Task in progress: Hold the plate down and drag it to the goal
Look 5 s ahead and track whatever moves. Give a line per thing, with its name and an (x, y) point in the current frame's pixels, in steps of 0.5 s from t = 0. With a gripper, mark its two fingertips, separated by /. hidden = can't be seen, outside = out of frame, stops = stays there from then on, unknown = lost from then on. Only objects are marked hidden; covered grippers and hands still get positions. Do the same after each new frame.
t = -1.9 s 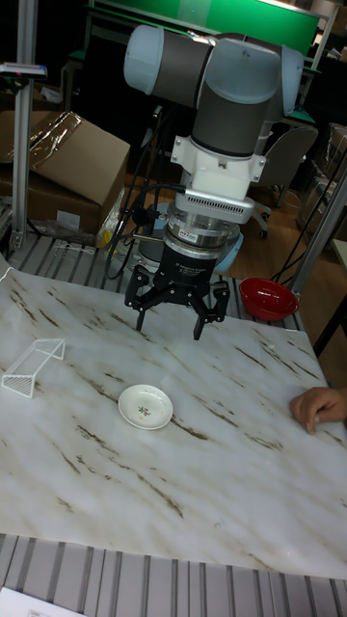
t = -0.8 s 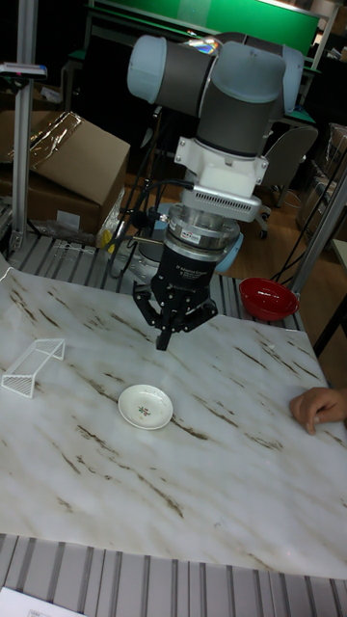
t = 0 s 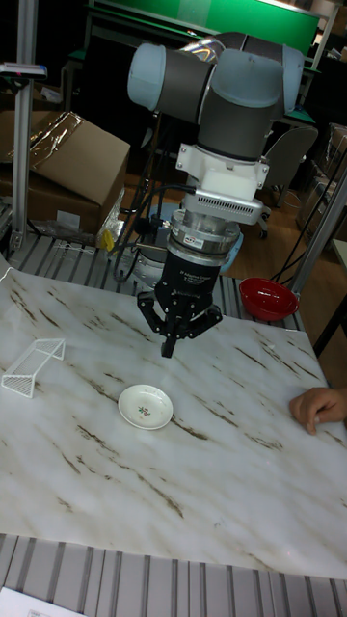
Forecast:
small white plate with flower print: (145, 407) (145, 407) (145, 407) (145, 407) (145, 407) (145, 407) (145, 407) (145, 407) (145, 407) (143, 406) (136, 403)
black two-finger gripper: (164, 356)/(169, 357) (176, 373)/(180, 374) (177, 380)/(182, 381) (178, 383)/(183, 384) (171, 392)/(176, 393) (165, 401)/(170, 401) (155, 401)/(159, 402) (142, 396)/(147, 397) (134, 397)/(138, 398) (128, 401)/(133, 402) (123, 402)/(127, 403)

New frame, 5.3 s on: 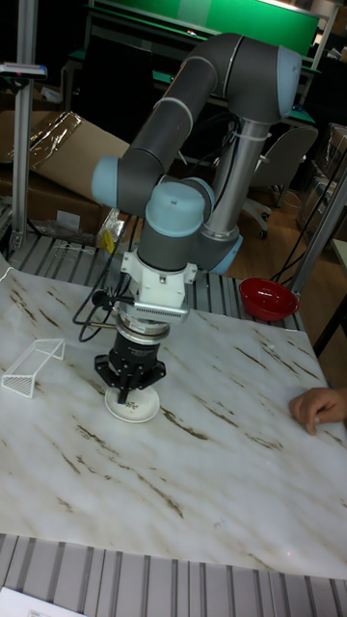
small white plate with flower print: (132, 401) (126, 398) (111, 393) (95, 388) (79, 382) (71, 380) (71, 381) (71, 381) (71, 381) (69, 381) (60, 379)
white miniature soccer goal: (33, 366) (33, 366) (33, 366) (33, 366) (29, 366) (24, 365) stops
black two-finger gripper: (119, 402)/(124, 403) (107, 399)/(111, 400) (91, 395)/(95, 396) (75, 390)/(79, 391) (58, 387)/(63, 388) (54, 386)/(59, 387) (62, 384)/(66, 385) (85, 384)/(89, 385) (101, 388)/(106, 389) (100, 395)/(104, 396) (90, 393)/(94, 394)

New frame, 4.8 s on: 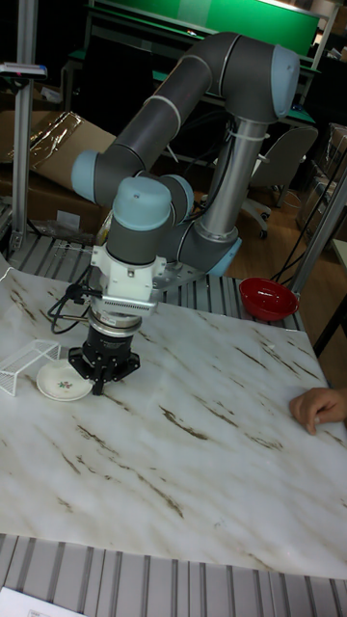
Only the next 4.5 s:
small white plate with flower print: (65, 380) (54, 379) (44, 377) (37, 376) stops
black two-finger gripper: (94, 394)/(99, 395) (84, 391)/(88, 392) (74, 389)/(78, 389) (68, 388)/(72, 389) (75, 387)/(79, 388) (98, 385)/(102, 387) (119, 375)/(124, 376) (140, 350)/(145, 351) (162, 338)/(167, 339) (176, 333)/(181, 335)

